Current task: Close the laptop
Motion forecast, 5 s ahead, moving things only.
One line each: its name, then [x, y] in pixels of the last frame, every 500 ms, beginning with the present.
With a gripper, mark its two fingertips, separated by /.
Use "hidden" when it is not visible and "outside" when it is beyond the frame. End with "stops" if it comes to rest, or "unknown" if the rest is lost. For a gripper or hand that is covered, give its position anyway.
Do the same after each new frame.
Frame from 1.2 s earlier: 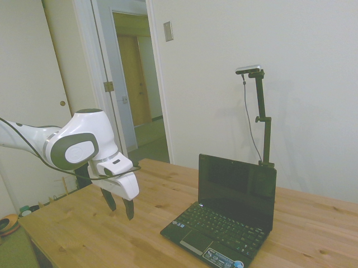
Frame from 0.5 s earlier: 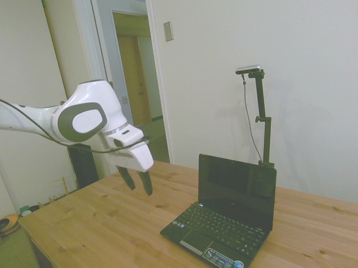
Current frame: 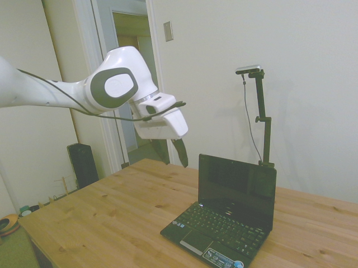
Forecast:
black laptop: [225, 214] [225, 214] [225, 214] [225, 214] [225, 214] [225, 214] [225, 214] [222, 218] [218, 225] [216, 233] [215, 236]
gripper: [182, 166]/[166, 164] [218, 144]/[201, 144] [247, 140]/[228, 141] [251, 151]/[233, 148] [250, 156]/[233, 152] [248, 162]/[239, 160] [242, 166]/[239, 165] [224, 166]/[224, 166] [207, 182]/[207, 182] [196, 211]/[196, 211] [191, 224]/[191, 224]

